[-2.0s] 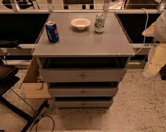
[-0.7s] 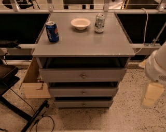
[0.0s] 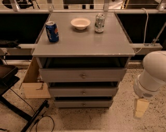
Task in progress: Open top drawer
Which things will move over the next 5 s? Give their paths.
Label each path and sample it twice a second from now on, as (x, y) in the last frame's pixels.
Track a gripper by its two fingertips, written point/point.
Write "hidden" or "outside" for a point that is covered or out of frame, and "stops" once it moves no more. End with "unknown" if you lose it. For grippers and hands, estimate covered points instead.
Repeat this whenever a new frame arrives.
gray wooden drawer with knob: (83, 59) (83, 59) (83, 59) (83, 59) (83, 59) (83, 59) (83, 59) (83, 60) (83, 61) (83, 62) (83, 64)
gripper with tan fingers: (137, 117)/(133, 83) (132, 111)/(126, 79) (122, 101)/(116, 72) (115, 94)/(109, 67) (110, 88)/(106, 63) (108, 86)/(106, 65) (110, 86)/(108, 70) (110, 81)/(109, 74) (111, 79)/(110, 75) stops

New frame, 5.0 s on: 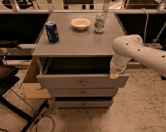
gray wooden drawer with knob: (83, 64) (83, 65) (84, 67) (84, 68) (84, 70) (84, 70) (84, 70) (84, 70) (84, 71) (84, 73) (84, 75)
gripper with tan fingers: (112, 78)/(111, 75) (112, 79)/(111, 76) (113, 81)/(112, 78) (114, 82)/(113, 79) (115, 83)/(114, 80) (115, 83)/(114, 80) (116, 90)/(113, 74) (117, 93)/(113, 71) (117, 95)/(114, 74) (117, 95)/(115, 81) (117, 96)/(116, 88)

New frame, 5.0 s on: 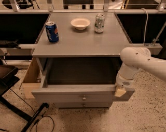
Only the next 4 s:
gray wooden drawer with knob: (84, 75) (84, 77) (84, 80) (84, 83) (84, 84) (84, 86) (84, 88) stops
gripper with tan fingers: (117, 96)/(116, 88) (119, 99)/(117, 90) (122, 103)/(119, 93) (124, 107)/(120, 96) (125, 110)/(121, 99) (126, 113)/(122, 101) (127, 115)/(123, 104) (129, 121)/(123, 104) (131, 126)/(123, 104)

